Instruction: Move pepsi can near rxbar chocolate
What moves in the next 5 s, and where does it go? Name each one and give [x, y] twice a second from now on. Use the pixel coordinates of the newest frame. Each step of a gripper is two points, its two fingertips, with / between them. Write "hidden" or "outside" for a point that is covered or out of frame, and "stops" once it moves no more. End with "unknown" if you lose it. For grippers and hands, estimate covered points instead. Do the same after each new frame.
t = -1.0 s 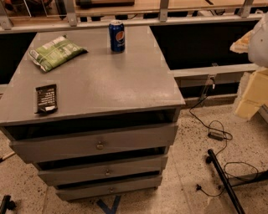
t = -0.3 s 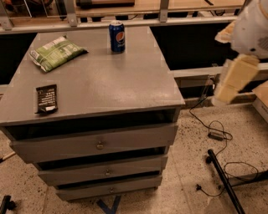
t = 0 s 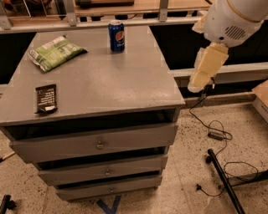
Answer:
robot gripper with yellow fingers: [193, 89]/[193, 28] [173, 74]/[169, 17] [167, 69]/[162, 12] [159, 57]/[168, 9] [151, 42]/[168, 3] [127, 29]/[146, 3] [118, 25]/[136, 5] [113, 25]/[131, 8] [107, 28]/[123, 14] [103, 31]/[118, 18] [98, 35]/[115, 21]

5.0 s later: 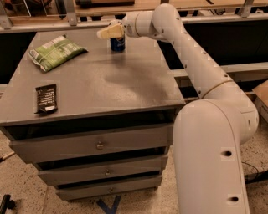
blue pepsi can: [117, 36] [117, 36] [117, 36] [118, 34] [111, 28] [103, 28] [88, 37] [68, 51] [57, 63] [61, 73] [63, 77]
robot gripper with yellow fingers: [98, 35]/[115, 21] [99, 36]/[114, 24] [105, 33]/[112, 26] [107, 31]/[113, 24] [99, 26]/[106, 18] [91, 26]/[97, 18] [74, 36]/[82, 25] [54, 50]/[63, 37] [41, 62]/[52, 47] [44, 73]/[56, 58] [44, 78]/[57, 60]

